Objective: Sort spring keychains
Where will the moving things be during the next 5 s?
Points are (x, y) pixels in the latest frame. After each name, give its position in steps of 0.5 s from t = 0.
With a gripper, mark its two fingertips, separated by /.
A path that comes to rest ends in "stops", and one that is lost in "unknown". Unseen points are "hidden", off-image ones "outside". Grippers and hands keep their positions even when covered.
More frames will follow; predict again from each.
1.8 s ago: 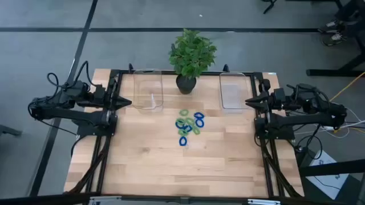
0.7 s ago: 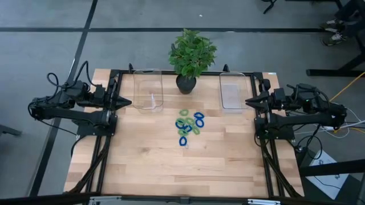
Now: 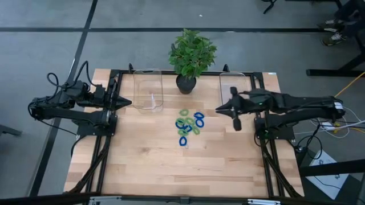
robot's right gripper: (216, 110)/(216, 108) (209, 114)/(209, 112) (206, 112)/(206, 110) (207, 119)/(206, 117) (200, 121)/(199, 119) (197, 124)/(197, 122) (201, 123)/(201, 119) (200, 127)/(201, 122) (202, 130)/(201, 125) (200, 128)/(200, 127) (198, 126)/(198, 125)

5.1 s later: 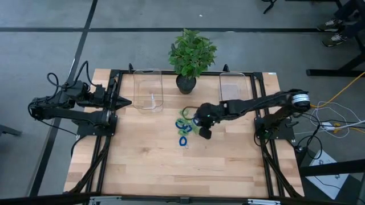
blue spring keychain: (196, 120) (194, 106) (196, 100) (205, 83) (214, 67) hidden hidden hidden hidden hidden hidden
robot's right gripper: (197, 124)/(197, 124) (196, 109)/(195, 108) (197, 102)/(197, 101) (204, 76)/(204, 75) (217, 66)/(218, 66) (222, 72)/(222, 71) (229, 80)/(229, 79) (231, 86)/(232, 85) (231, 87)/(233, 85) (230, 87)/(232, 86) (213, 95)/(215, 94)

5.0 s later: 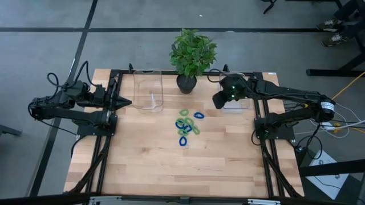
robot's right gripper: (213, 95)/(215, 94) (205, 108)/(206, 106) (200, 120)/(201, 118) (199, 122)/(199, 119) (197, 118)/(197, 116) (195, 118)/(197, 112) (199, 119)/(201, 114) (200, 119)/(200, 118) (195, 119)/(195, 119) (192, 113)/(192, 112) (193, 116)/(195, 111)

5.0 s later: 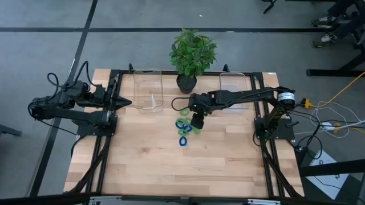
robot's right gripper: (193, 116)/(195, 111) (195, 118)/(197, 111) (198, 119)/(200, 112) (199, 118)/(200, 116) (199, 119)/(199, 119) (202, 118)/(202, 118) (209, 107)/(209, 107) (224, 91)/(224, 91) (233, 84)/(233, 84) (241, 87)/(241, 87) (243, 93)/(246, 90)

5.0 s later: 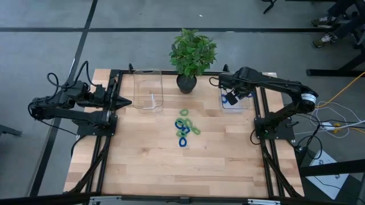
robot's right gripper: (243, 93)/(246, 90) (234, 96)/(241, 91) (225, 102)/(229, 98) (205, 108)/(207, 103) (196, 112)/(196, 106) (194, 118)/(194, 112) (188, 133)/(188, 127) (184, 143)/(187, 138) (179, 145)/(182, 141) (179, 146)/(182, 142) (185, 143)/(189, 139)

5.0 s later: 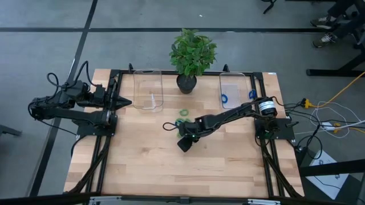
blue spring keychain: hidden hidden hidden hidden hidden (174, 127) (178, 123) hidden hidden (226, 79) hidden
robot's right gripper: (185, 143)/(189, 139) (187, 142)/(190, 139) (192, 140)/(193, 138) (191, 139)/(191, 139) (180, 136)/(180, 135) (173, 128)/(174, 127) (188, 121)/(188, 121) (197, 113)/(197, 112) (208, 96)/(208, 95) (224, 84)/(224, 83) (235, 77)/(235, 76)

